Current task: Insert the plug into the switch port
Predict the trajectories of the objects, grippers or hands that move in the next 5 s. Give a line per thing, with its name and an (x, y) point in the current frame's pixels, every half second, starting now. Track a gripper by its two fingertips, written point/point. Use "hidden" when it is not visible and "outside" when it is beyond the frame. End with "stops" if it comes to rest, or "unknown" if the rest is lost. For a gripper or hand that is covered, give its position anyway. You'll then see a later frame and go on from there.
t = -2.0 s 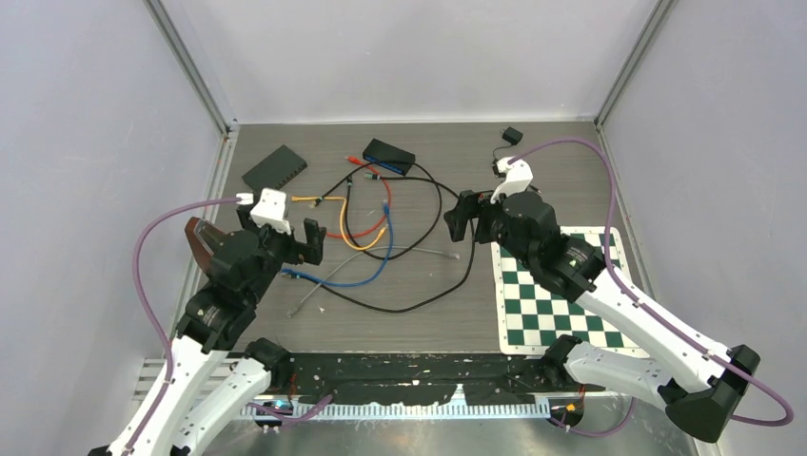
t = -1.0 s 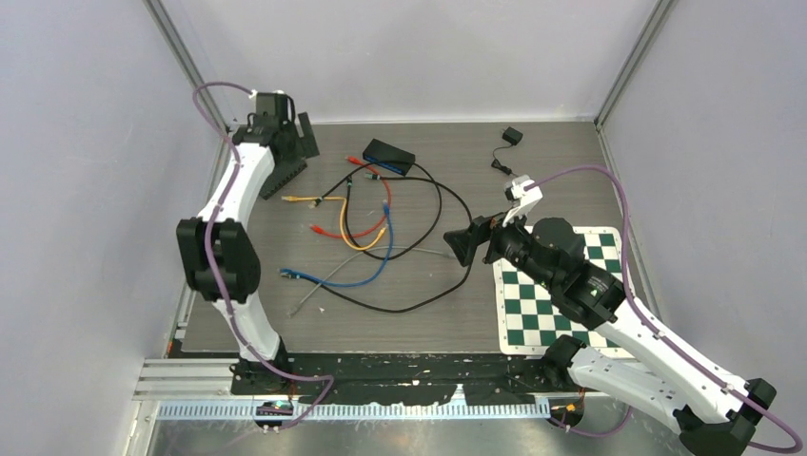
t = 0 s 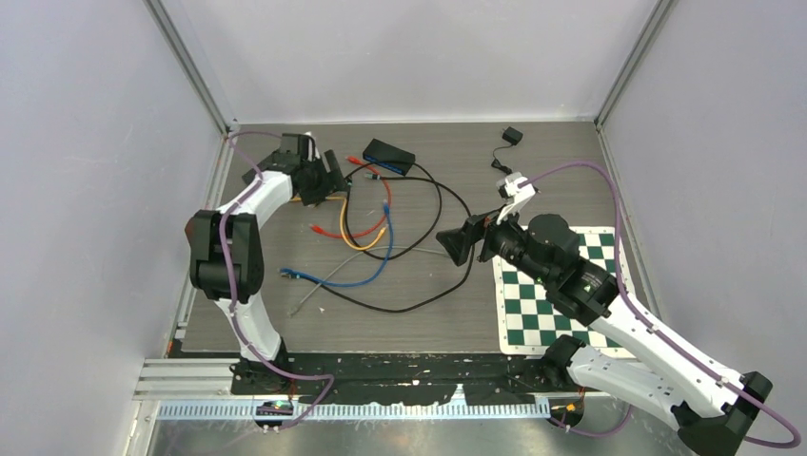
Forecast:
yellow network cable: (344, 223) (342, 223) (341, 212) (355, 240) (378, 231) (387, 226) (403, 214) (410, 211) (408, 215) (404, 217) (414, 216)
robot's left gripper: (325, 198)/(347, 188) (347, 199)/(350, 198) (343, 175)/(344, 175) (363, 222)/(364, 222) (381, 233)/(381, 234) (372, 218)/(388, 236) (340, 188)/(363, 210) (344, 221)/(357, 249) (352, 225)/(360, 244) (347, 220)/(359, 244) (334, 214)/(353, 234)
robot's right gripper: (438, 234)/(469, 218) (445, 232)/(477, 218) (442, 228)/(474, 216) (432, 203)/(466, 200) (390, 200)/(415, 206) (392, 201)/(393, 201) (411, 197)/(412, 195) (414, 217)/(414, 215) (413, 220)/(413, 218) (411, 225)/(411, 223) (411, 213)/(411, 211)

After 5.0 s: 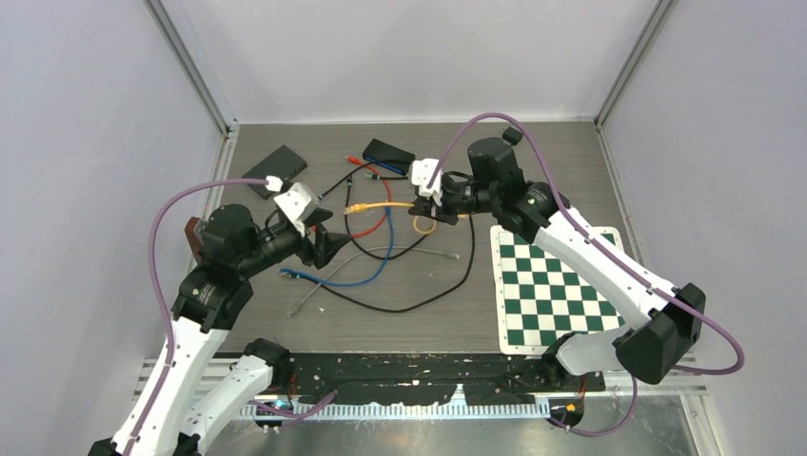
yellow network cable: (414, 214) (419, 237) (420, 244) (421, 247) (421, 247) (419, 245) (416, 205) (414, 197) (413, 196) (413, 207) (436, 222)
robot's left gripper: (334, 213)/(352, 234) (339, 216)/(357, 234) (357, 230)/(367, 240) (358, 235)/(367, 245) (358, 241)/(365, 248) (366, 245)/(368, 245) (372, 226)/(373, 225) (368, 220)/(368, 218) (368, 218)/(367, 215) (366, 221)/(364, 211) (303, 181)/(322, 169)
robot's right gripper: (410, 210)/(410, 208) (413, 230)/(413, 229) (416, 239)/(416, 237) (417, 242)/(416, 240) (418, 243)/(418, 241) (420, 238)/(420, 220) (410, 215)/(413, 189) (374, 218)/(377, 195) (367, 213)/(368, 204) (369, 211)/(369, 209) (398, 177)/(399, 174)

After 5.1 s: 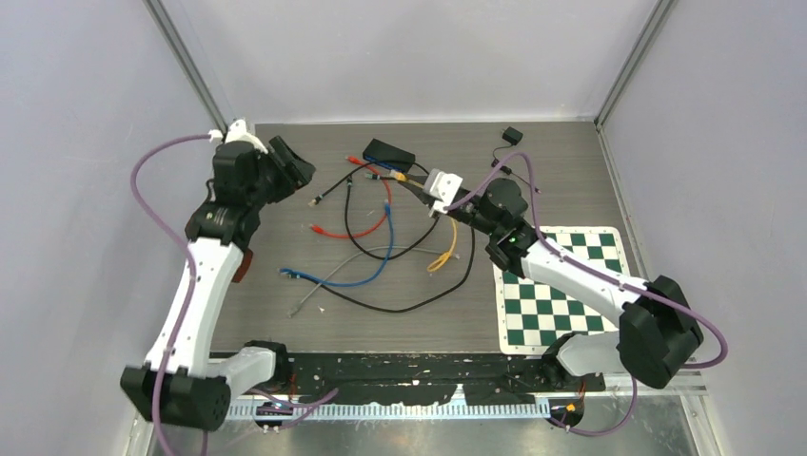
yellow network cable: (439, 224) (448, 245) (448, 247) (445, 242) (449, 239) (448, 237) (442, 239) (430, 255) (413, 274) (400, 283) (392, 286)
dark grey network switch: (274, 171) (274, 171) (274, 171) (274, 171) (280, 176) (294, 194) (300, 214) (302, 220) (305, 225) (306, 232) (306, 232)
long black cable: (410, 253) (410, 253) (410, 253) (410, 253) (410, 253) (410, 253) (410, 254) (411, 261) (412, 269) stops
robot's left gripper: (291, 178)/(312, 166) (253, 166)/(271, 156) (246, 152)/(258, 140) (253, 156)/(259, 144) (269, 162)/(274, 151) (286, 177)/(292, 168) (289, 205)/(299, 194) (268, 215)/(284, 205) (277, 231)/(292, 221) (280, 233)/(294, 222) (284, 236)/(296, 225)
robot's right gripper: (401, 178)/(402, 175) (414, 185)/(415, 183) (409, 188)/(411, 186) (408, 184)/(410, 182) (414, 179)/(415, 177) (414, 183)/(415, 181) (399, 193)/(400, 192) (373, 221)/(374, 219) (369, 234)/(370, 233) (339, 248)/(340, 246) (336, 262)/(338, 260)

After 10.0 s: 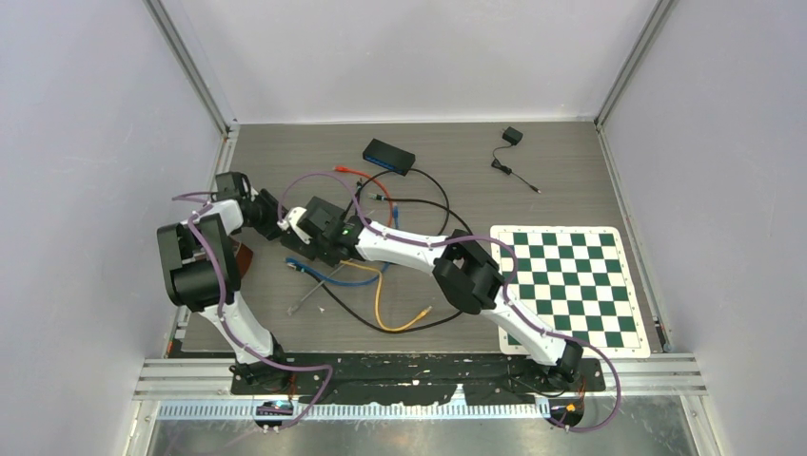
yellow network cable: (377, 285) (372, 283) (367, 279) (365, 273) (367, 271) (368, 272) (367, 271) (366, 269) stops
dark grey network switch: (308, 229) (309, 224) (307, 219) (306, 211) (303, 210) (299, 215) (299, 210) (299, 203) (298, 199) stops
robot's left gripper: (291, 230)/(299, 219) (291, 226)/(298, 216) (281, 217)/(295, 201) (281, 228)/(298, 211) (288, 238)/(303, 217) (298, 231)/(307, 210) (302, 219)/(306, 209) (300, 212)/(303, 204) stops
robot's right gripper: (328, 254)/(329, 252) (329, 250)/(330, 249) (325, 244)/(327, 243) (320, 227)/(321, 226) (322, 228)/(323, 227) (322, 230)/(324, 229) (321, 230)/(322, 228) (317, 223)/(318, 222) (315, 221)/(316, 220) (322, 221)/(323, 219) (334, 220)/(344, 206)

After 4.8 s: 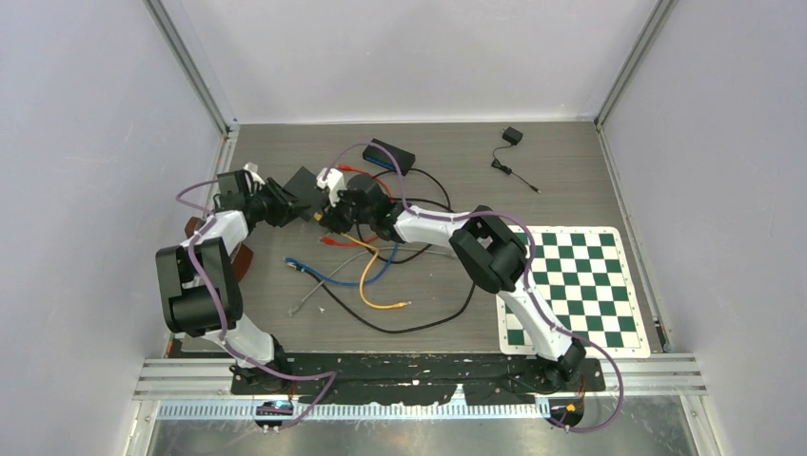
yellow network cable: (367, 265) (364, 263) (361, 262) (361, 263) (361, 263) (361, 263) (362, 264) (363, 264) (363, 263) (371, 255) (382, 243)
blue network cable: (362, 263) (362, 263) (362, 263) (362, 263) (362, 263) (362, 263) (362, 263) (362, 263) (364, 262) (372, 253) (382, 240)
robot's left gripper: (303, 212)/(308, 205) (303, 206)/(307, 199) (302, 220)/(307, 210) (299, 235)/(308, 219) (293, 237)/(306, 218) (273, 225)/(296, 204) (261, 265)/(289, 242) (269, 262)/(297, 241) (270, 262)/(298, 241) (282, 253)/(306, 236) (294, 233)/(311, 219)
robot's right gripper: (323, 221)/(326, 216) (349, 215)/(362, 200) (383, 205)/(402, 198) (406, 210)/(426, 207) (399, 218)/(418, 211) (340, 236)/(352, 225) (326, 272)/(337, 261) (320, 277)/(331, 268) (322, 278)/(326, 274) (332, 243)/(333, 242) (365, 239)/(365, 239)

